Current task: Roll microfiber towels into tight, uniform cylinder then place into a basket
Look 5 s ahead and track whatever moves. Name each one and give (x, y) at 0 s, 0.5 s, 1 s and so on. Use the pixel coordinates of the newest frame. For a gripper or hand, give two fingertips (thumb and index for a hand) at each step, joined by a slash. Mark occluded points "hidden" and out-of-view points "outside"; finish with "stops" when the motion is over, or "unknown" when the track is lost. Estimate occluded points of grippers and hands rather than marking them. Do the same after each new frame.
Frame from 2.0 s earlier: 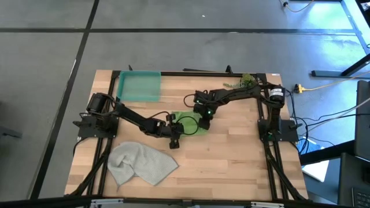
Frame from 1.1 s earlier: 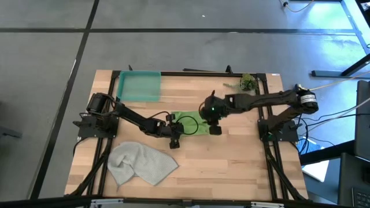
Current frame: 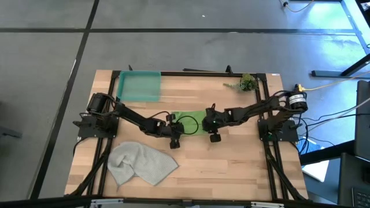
robot's left gripper: (181, 130)/(182, 133) (181, 130)/(182, 133) (181, 130)/(182, 133) (181, 130)/(182, 133) (181, 130)/(182, 133) (180, 129)/(180, 132) (176, 133)/(176, 136) (175, 129)/(175, 132) (173, 134)/(173, 137) (174, 127)/(174, 130) (173, 125)/(173, 128)
robot's right gripper: (204, 129)/(203, 126) (203, 132)/(202, 129) (203, 133)/(202, 130) (203, 133)/(202, 129) (204, 133)/(204, 133) (203, 137)/(203, 137) (202, 133)/(202, 133) (202, 130)/(202, 130) stops

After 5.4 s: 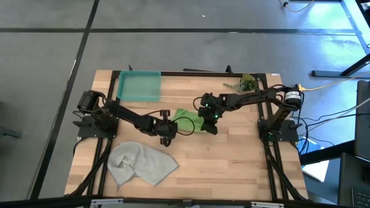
green microfiber towel: (190, 121) (191, 121) (192, 120) (193, 123) (194, 127) (195, 127) (196, 128) (197, 127) (198, 126) (199, 125) (199, 123)
robot's left gripper: (173, 125)/(173, 126) (175, 127)/(175, 127) (176, 121)/(176, 121) (178, 122)/(178, 122) (177, 131)/(177, 131) (180, 129)/(180, 129) (184, 119)/(184, 119) (185, 117)/(185, 117) (184, 118)/(184, 118) stops
robot's right gripper: (202, 130)/(202, 130) (202, 129)/(202, 129) (202, 129)/(202, 129) (204, 130)/(204, 130) (205, 137)/(205, 137) (206, 140)/(206, 140) (205, 139)/(205, 139) (205, 139)/(205, 139) (203, 136)/(203, 136) (205, 126)/(205, 126) (207, 123)/(207, 123)

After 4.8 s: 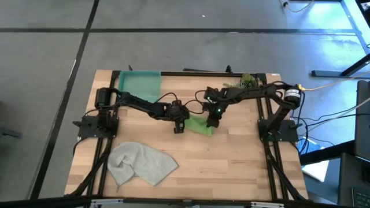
robot's left gripper: (184, 120)/(184, 120) (183, 120)/(183, 120) (181, 118)/(181, 118) (181, 115)/(181, 115) (181, 112)/(182, 116) (186, 114)/(186, 117) (186, 119)/(186, 122) (185, 119)/(186, 122) (185, 119)/(186, 122) (185, 119)/(185, 122) (186, 115)/(186, 119)
robot's right gripper: (208, 127)/(208, 127) (209, 119)/(209, 119) (211, 117)/(211, 117) (210, 117)/(210, 116) (209, 118)/(211, 115) (210, 117)/(211, 114) (209, 116)/(211, 113) (209, 112)/(210, 108) (208, 121)/(209, 116) stops

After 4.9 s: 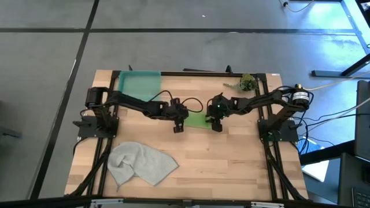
robot's left gripper: (186, 115)/(186, 118) (186, 119)/(187, 122) (191, 117)/(191, 120) (189, 115)/(189, 119) (189, 114)/(189, 124) (190, 111)/(191, 126) (190, 112)/(190, 126) (190, 112)/(190, 125) (190, 114)/(190, 123) stops

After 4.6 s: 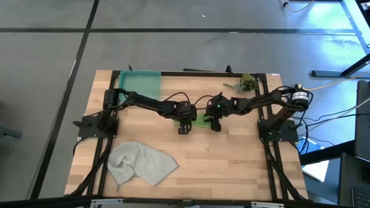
green microfiber towel: (193, 120) (193, 120) (193, 120) (191, 119) (186, 106) (175, 96) (160, 89) (145, 81) (143, 81) (143, 79) (143, 84)
robot's left gripper: (190, 120)/(190, 121) (190, 120)/(190, 121) (190, 120)/(190, 121) (188, 120)/(188, 121) (184, 109)/(184, 110) (169, 87)/(169, 87) (153, 73)/(153, 74) (141, 74)/(141, 74) (142, 78)/(142, 79) (141, 78)/(141, 78) (141, 83)/(141, 84)
robot's right gripper: (205, 121)/(205, 116) (204, 121)/(205, 117) (204, 122)/(205, 115) (207, 119)/(208, 113) (213, 115)/(213, 108) (214, 118)/(214, 111) (214, 119)/(213, 112) (214, 119)/(213, 112) (212, 118)/(212, 110) stops

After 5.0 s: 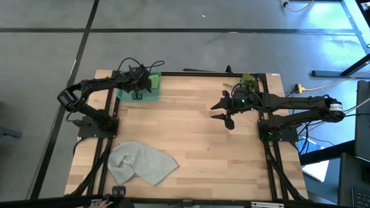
human hand: (111, 203)/(107, 200) (110, 202)/(107, 198) (109, 201)/(106, 195) (108, 201)/(106, 194) (108, 201)/(105, 194) (108, 201)/(105, 194) (108, 201)/(105, 193) (108, 201)/(105, 191) (106, 202)/(104, 191) outside outside
robot's left gripper: (141, 83)/(141, 84) (139, 83)/(139, 84) (140, 82)/(140, 84) (141, 82)/(141, 85) (140, 81)/(140, 85) (141, 81)/(141, 84) (141, 81)/(141, 84) (141, 81)/(141, 86) (141, 77)/(141, 87) (145, 77)/(147, 89) (153, 110)/(154, 123)
robot's right gripper: (211, 117)/(211, 109) (211, 117)/(211, 109) (211, 116)/(210, 109) (211, 116)/(210, 109) (210, 107)/(212, 100) stops

